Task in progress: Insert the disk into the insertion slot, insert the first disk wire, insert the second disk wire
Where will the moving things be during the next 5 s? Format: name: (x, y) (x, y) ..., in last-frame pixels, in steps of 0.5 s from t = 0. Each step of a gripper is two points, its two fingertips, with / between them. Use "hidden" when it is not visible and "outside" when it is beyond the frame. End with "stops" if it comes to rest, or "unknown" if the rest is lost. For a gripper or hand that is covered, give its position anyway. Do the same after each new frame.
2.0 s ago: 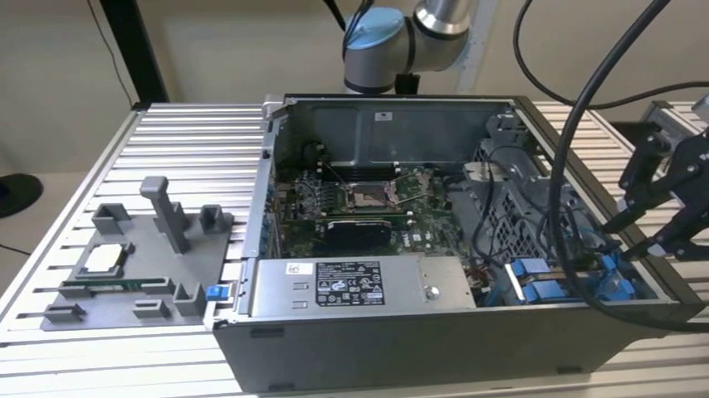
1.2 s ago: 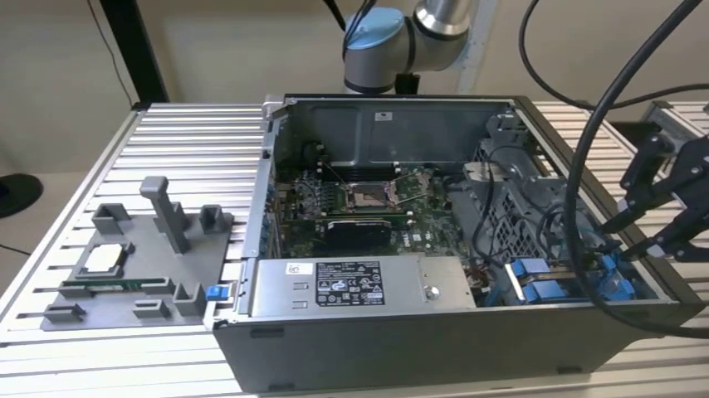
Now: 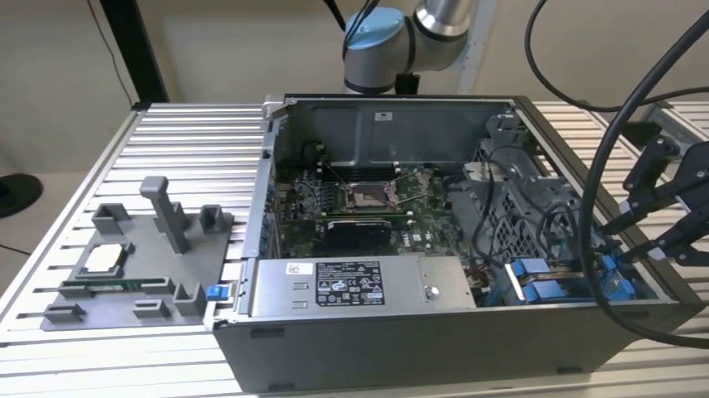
gripper: (605, 203)/(655, 276) (605, 203)/(654, 276) (604, 204)/(653, 277) (604, 205)/(653, 277) (613, 240)/(619, 248) (615, 244)/(615, 244) (614, 244)/(614, 244) (614, 244)/(614, 244) (614, 242)/(614, 242) (605, 204)/(648, 270) (605, 200)/(653, 274)

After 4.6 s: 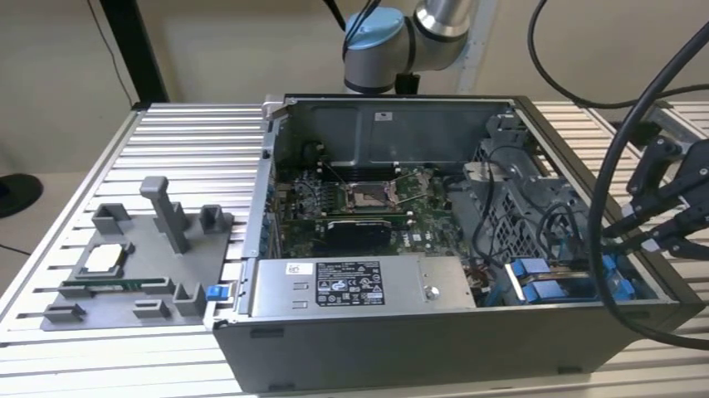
gripper: (604, 199)/(652, 273) (606, 200)/(654, 274) (608, 201)/(657, 276) (605, 206)/(655, 280) (605, 207)/(656, 281) (606, 207)/(656, 281) (617, 247)/(617, 247) (617, 247)/(617, 247) (615, 247)/(615, 247) (613, 242)/(613, 242) (610, 236)/(610, 236)

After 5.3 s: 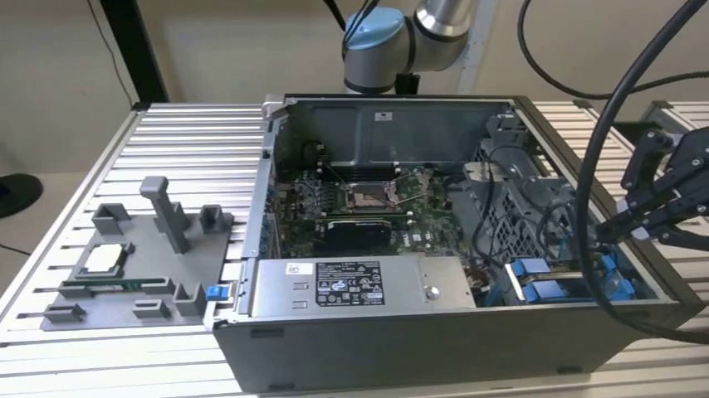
black disk wire connector: (594, 238) (587, 234) (579, 229) (570, 225) (561, 225) (554, 227) (550, 230) (552, 234) (558, 240) (564, 246) (568, 250)
gripper: (607, 233)/(607, 233) (601, 229)/(601, 229) (593, 224)/(593, 224) (585, 221)/(585, 221) (578, 219)/(578, 219) (571, 222)/(571, 222) (561, 226)/(561, 226) (564, 229)/(564, 229) (570, 235)/(570, 235) (576, 242)/(576, 242) (582, 248)/(582, 248)

